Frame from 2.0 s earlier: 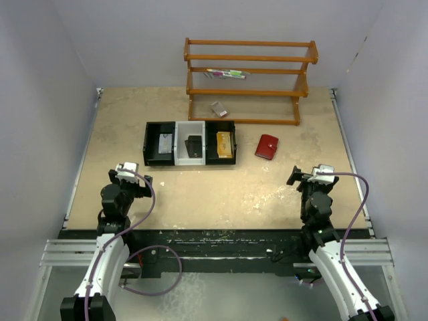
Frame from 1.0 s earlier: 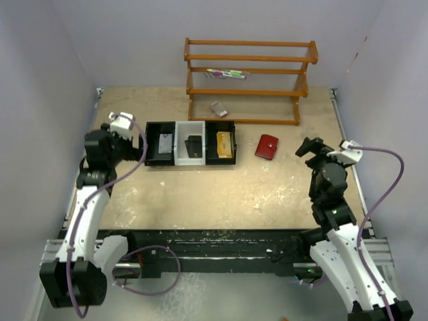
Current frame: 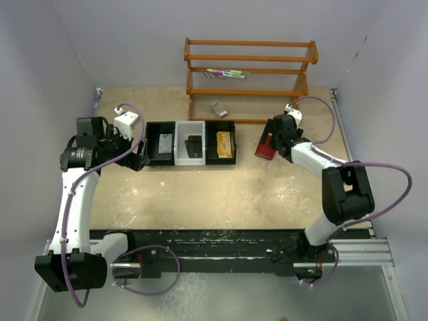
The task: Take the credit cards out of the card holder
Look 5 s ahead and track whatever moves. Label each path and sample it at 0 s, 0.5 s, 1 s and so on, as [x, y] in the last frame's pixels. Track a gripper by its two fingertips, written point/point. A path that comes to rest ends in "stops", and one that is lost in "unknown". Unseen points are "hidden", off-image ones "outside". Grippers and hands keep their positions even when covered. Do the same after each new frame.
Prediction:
red card holder: [267, 146] [266, 146] [263, 143] [255, 134] [219, 138] [189, 204] [179, 217] [178, 217] [177, 215] [180, 199] [169, 159]
robot's left gripper: [128, 151]/[149, 160] [128, 146]/[149, 157] [129, 145]/[150, 156] [131, 143]/[152, 154] [138, 142]/[157, 150] [146, 151]/[163, 154] [135, 146]/[155, 155] [132, 148]/[151, 161] [133, 153]/[150, 170] [136, 151]/[152, 168] [147, 144]/[162, 151]
robot's right gripper: [265, 139]/[285, 145] [255, 144]/[275, 148] [256, 149]/[275, 151] [254, 145]/[269, 146] [217, 148]/[232, 144] [178, 152]/[194, 144] [181, 197]/[199, 182] [179, 233]/[187, 210] [179, 226]/[185, 205] [183, 209]/[191, 194] [170, 175]/[182, 160]

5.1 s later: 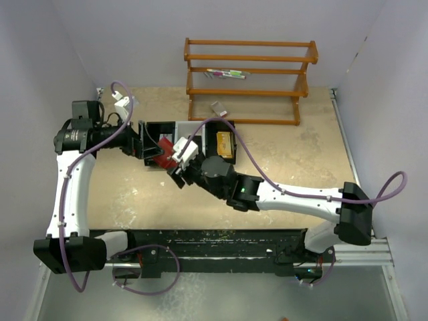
red card holder: [167, 154] [165, 149] [166, 150] [170, 152] [172, 152] [169, 152] [166, 154] [172, 167] [171, 162] [169, 151] [170, 137]
robot's left gripper: [150, 144]/[164, 150] [159, 144]/[163, 147] [158, 145]/[160, 146] [161, 142]/[162, 143] [161, 143]/[161, 145] [157, 138]/[163, 152] [157, 147]/[163, 167] [158, 149]/[163, 168] [164, 157]/[165, 162] [164, 147]/[165, 149] [163, 135]/[163, 136]
robot's right gripper: [167, 168]/[179, 153] [163, 163]/[176, 146] [161, 169]/[177, 147] [179, 166]/[185, 147] [181, 170]/[177, 157] [176, 160]/[176, 158] [180, 166]/[181, 164] [182, 173]/[182, 170] [176, 167]/[177, 165] [182, 165]/[188, 150] [176, 148]/[178, 140]

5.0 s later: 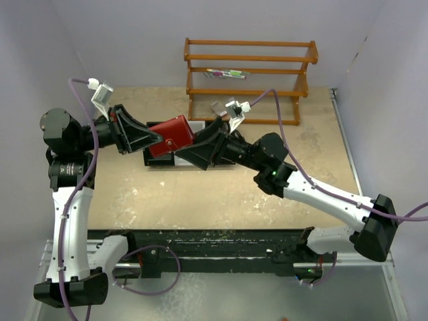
red card holder: [171, 136] [165, 151] [164, 167] [163, 154] [157, 144] stops
robot's left gripper: [163, 134]/[163, 136] [160, 132]/[163, 150] [164, 150]/[165, 164] [164, 149]/[164, 150] [156, 137]/[157, 138] stops
robot's right gripper: [176, 150]/[179, 140] [173, 155]/[173, 154] [173, 166]/[173, 164] [184, 147]/[196, 135] [167, 149]/[184, 140] [159, 144]/[176, 136] [156, 146]/[169, 139] [159, 142]/[163, 140] [162, 141]/[162, 141] [185, 134]/[185, 134] [195, 139]/[214, 131]

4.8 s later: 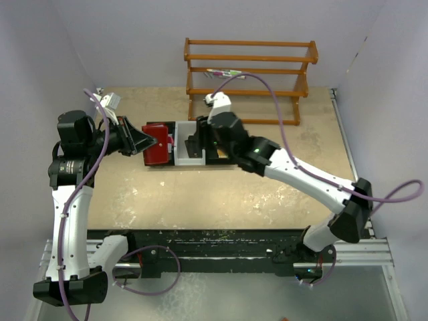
red card holder: [156, 144] [159, 139] [160, 139] [161, 139] [161, 140] [165, 141] [176, 144] [188, 148] [180, 147] [165, 147] [162, 145]
robot's left gripper: [155, 139]/[156, 139] [159, 133]/[160, 133] [160, 132]/[161, 132] [161, 133]/[161, 133] [161, 134]/[161, 134] [161, 134]/[162, 135] [160, 137]/[165, 142] [153, 139]/[164, 156] [150, 145]/[164, 165] [146, 146]/[163, 162] [146, 143]/[159, 153]
robot's right gripper: [195, 135]/[206, 131] [184, 145]/[199, 132] [167, 145]/[181, 134] [176, 132]/[182, 127] [178, 131]/[181, 130] [186, 134]/[186, 134] [188, 132]/[188, 132] [190, 133]/[190, 132] [167, 132]/[168, 132] [158, 130]/[159, 130] [160, 130]/[160, 130]

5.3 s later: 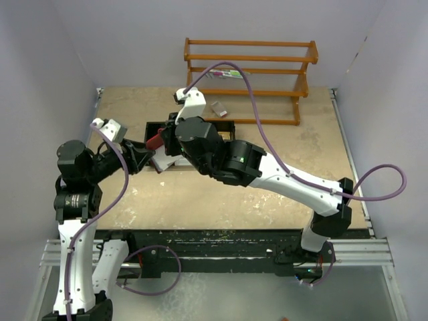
red card holder: [164, 148] [159, 152] [171, 144] [172, 141] [171, 140] [171, 140] [171, 142] [171, 145] [175, 153] [183, 165] [181, 165]
robot's left gripper: [146, 143]/[155, 150] [152, 146]/[154, 147] [164, 143]/[164, 143] [164, 140]/[164, 140] [163, 139]/[163, 139] [163, 139]/[163, 139] [163, 140]/[163, 140] [163, 144]/[163, 144] [157, 137]/[161, 141] [155, 137]/[164, 152] [158, 149]/[166, 163]
robot's right gripper: [162, 132]/[162, 132] [154, 144]/[156, 143] [193, 148]/[207, 137] [200, 171]/[208, 155] [191, 164]/[198, 150] [189, 156]/[197, 145] [182, 150]/[186, 140] [179, 141]/[179, 136] [181, 146]/[181, 146] [184, 158]/[184, 158] [179, 158]/[179, 158]

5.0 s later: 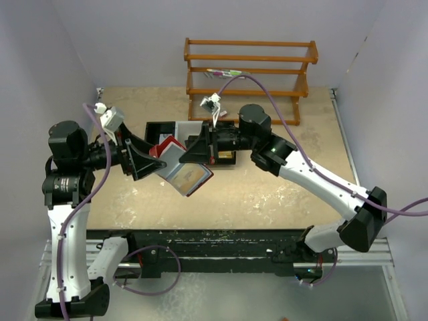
red card holder: [181, 165] [178, 165] [179, 157] [182, 153] stops
robot's left gripper: [158, 148]/[166, 162] [160, 159]/[164, 166] [166, 156]/[166, 156] [166, 150]/[166, 151] [166, 150]/[166, 150] [166, 149]/[166, 150] [165, 152]/[165, 152] stops
robot's right gripper: [180, 159]/[180, 159] [177, 157]/[177, 157] [179, 168]/[181, 161] [199, 182]/[197, 171] [196, 169]/[199, 162] [205, 175]/[207, 161] [200, 167]/[205, 153] [200, 168]/[203, 153] [201, 177]/[199, 162] [200, 171]/[199, 164] [199, 170]/[199, 159]

